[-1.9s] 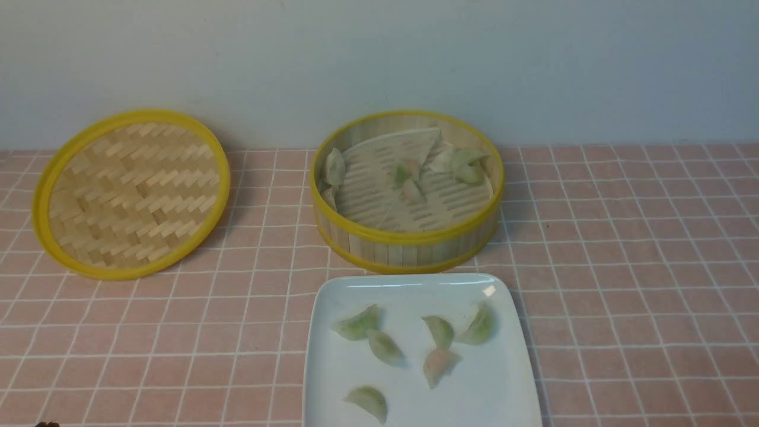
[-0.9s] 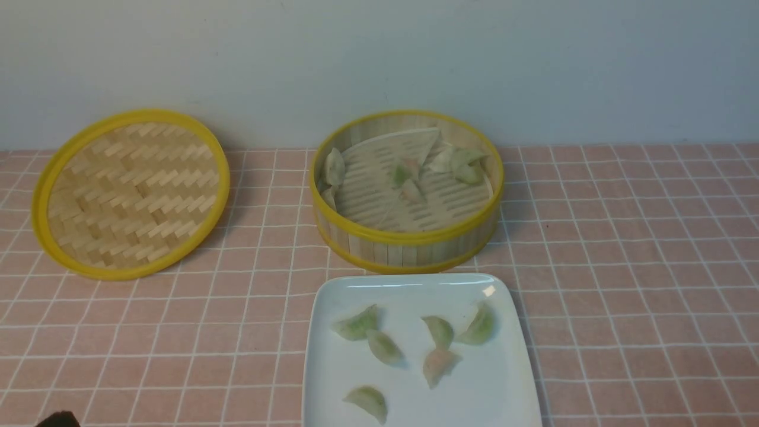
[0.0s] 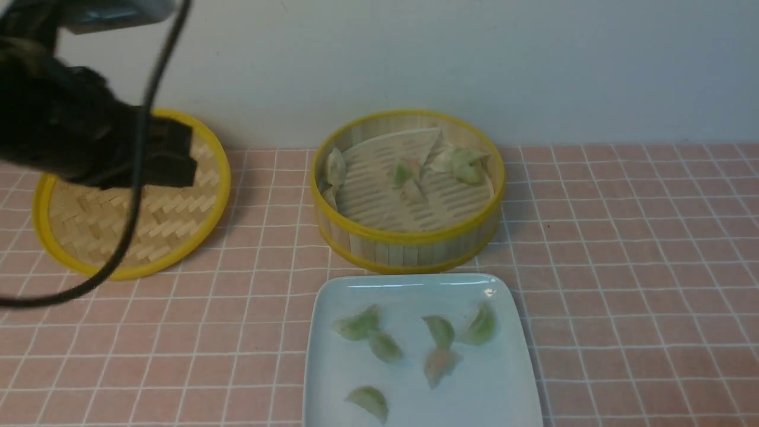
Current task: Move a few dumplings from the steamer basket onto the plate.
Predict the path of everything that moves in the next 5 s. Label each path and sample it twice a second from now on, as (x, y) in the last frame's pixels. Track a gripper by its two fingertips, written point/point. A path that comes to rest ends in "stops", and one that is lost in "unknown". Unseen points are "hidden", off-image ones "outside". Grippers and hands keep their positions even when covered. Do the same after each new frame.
pale white dumpling: (331, 200) (331, 200) (331, 200) (332, 200) (337, 195) (345, 201) (366, 283) (392, 369) (403, 390) stops
robot's left gripper: (195, 175)/(195, 175) (333, 164)/(333, 164) (347, 158)/(347, 158) (326, 182)/(349, 192) (334, 190)/(347, 196) (349, 138)/(354, 140) (363, 244)/(368, 247) (395, 324)/(407, 331) (366, 177)/(383, 184) (338, 160)/(356, 168) (328, 159)/(353, 171)

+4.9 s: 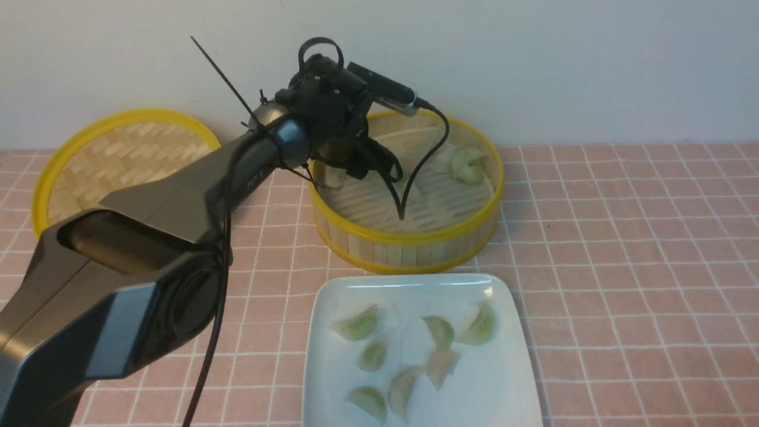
pale white dumpling: (333, 172) (333, 173) (341, 172) (341, 170) (339, 170) (337, 172) (337, 174) (339, 128) (356, 137) (385, 250) (409, 349)
robot's left gripper: (330, 154)/(355, 166) (327, 164)/(349, 174) (342, 162)/(343, 162) (355, 149)/(355, 149) (323, 147)/(354, 159) (344, 154)/(374, 173) (331, 166)/(358, 181) (327, 151)/(345, 159) (362, 161)/(384, 168) (410, 314)/(429, 324) (394, 281)/(414, 290)

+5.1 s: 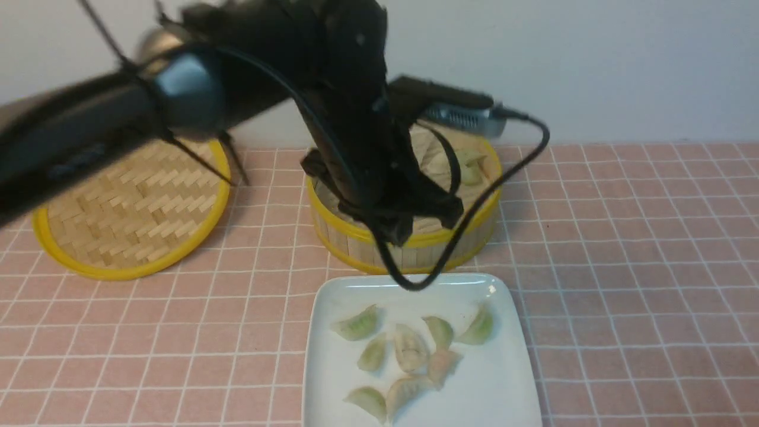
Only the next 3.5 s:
robot's left gripper: (398, 240)/(403, 242) (274, 158)/(274, 158) outside (4, 327)/(4, 327) (42, 417)/(42, 417) outside stops

